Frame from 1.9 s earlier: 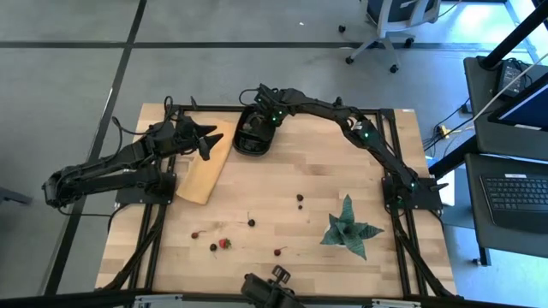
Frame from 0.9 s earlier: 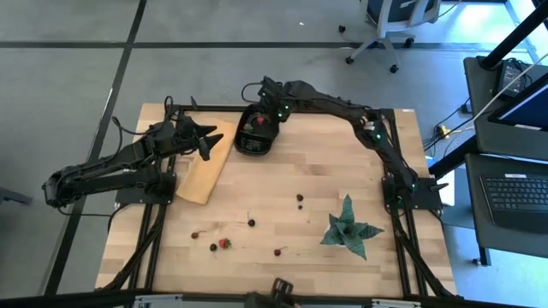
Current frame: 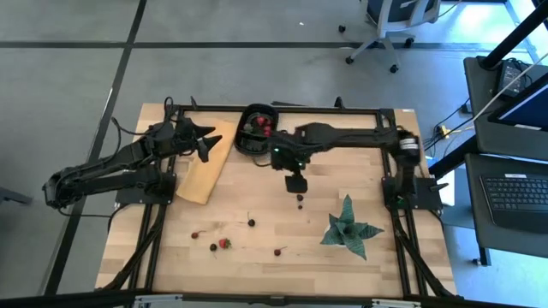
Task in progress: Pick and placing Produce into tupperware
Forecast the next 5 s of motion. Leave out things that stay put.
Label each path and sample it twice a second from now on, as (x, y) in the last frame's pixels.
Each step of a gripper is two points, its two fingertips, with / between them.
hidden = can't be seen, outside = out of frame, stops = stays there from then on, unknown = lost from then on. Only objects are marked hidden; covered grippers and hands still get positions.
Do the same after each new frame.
robot's right gripper: (287, 185)/(286, 170) (301, 196)/(300, 181) (300, 203)/(299, 189) (299, 201)/(298, 188) (299, 201)/(299, 191) (300, 200)/(300, 193) (277, 173)/(276, 167) (245, 131)/(247, 124) (248, 142)/(250, 136) (255, 146)/(257, 141) (255, 147)/(258, 141)

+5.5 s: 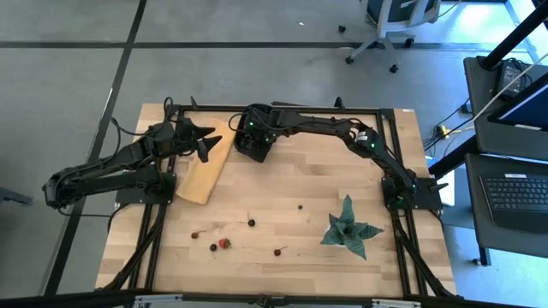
robot's right gripper: (255, 147)/(258, 141) (255, 147)/(258, 141) (254, 148)/(259, 139) (271, 158)/(273, 146) (284, 171)/(283, 158) (296, 187)/(294, 174) (303, 212)/(299, 199) (299, 213)/(295, 202) (301, 213)/(297, 203) (302, 212)/(300, 205) (300, 208)/(299, 206)

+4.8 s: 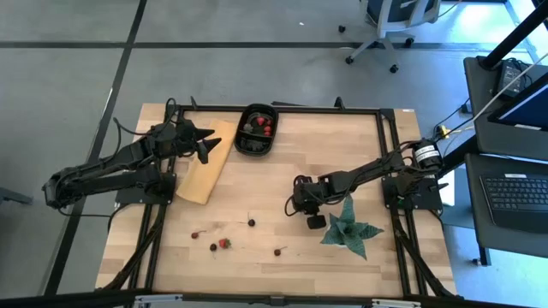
robot's right gripper: (302, 210)/(301, 207) (292, 190)/(291, 188) (262, 139)/(263, 136) (249, 134)/(250, 131) (256, 144)/(257, 142) (258, 145)/(259, 143) (257, 146)/(259, 142) (257, 146)/(259, 142) (256, 146)/(259, 138) (247, 167)/(247, 157) (253, 210)/(252, 200)

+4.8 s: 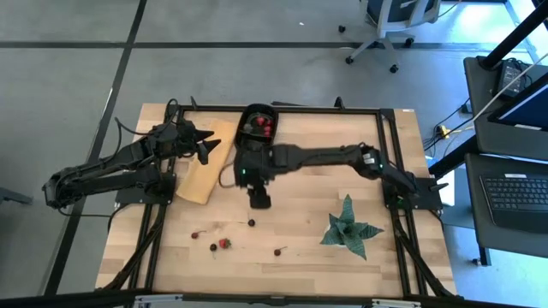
robot's right gripper: (248, 194)/(247, 184) (249, 228)/(248, 218) (250, 227)/(250, 217) (250, 227)/(251, 217) (251, 224)/(251, 218) (248, 209)/(249, 202) (239, 148)/(241, 141) (255, 111)/(259, 107) (258, 123)/(262, 119) (262, 128)/(267, 124) (262, 128)/(267, 123)

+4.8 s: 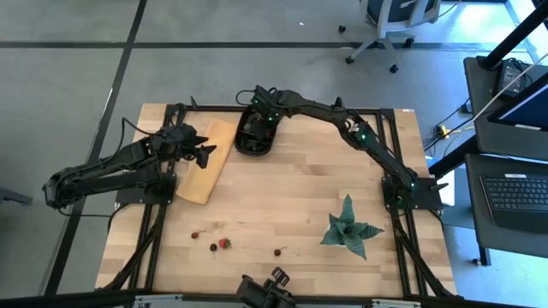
robot's right gripper: (262, 128)/(267, 123) (261, 126)/(267, 121) (267, 119)/(271, 110) (271, 179)/(270, 166) (272, 221)/(270, 209) (279, 239)/(277, 225) (278, 261)/(273, 241) (279, 261)/(274, 243) (278, 258)/(275, 246) (277, 255)/(276, 249) (276, 251)/(275, 247)

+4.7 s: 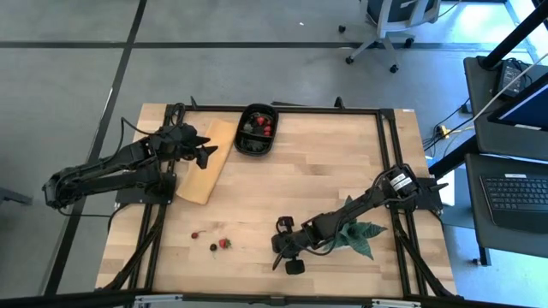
robot's right gripper: (277, 254)/(276, 250) (274, 243)/(273, 238) (257, 199)/(257, 195) (255, 126)/(257, 122) (265, 107)/(267, 104) (266, 122)/(268, 119) (269, 131)/(272, 128) (268, 130)/(270, 128) (265, 130)/(269, 126) (262, 120)/(267, 115) (276, 124)/(280, 114)

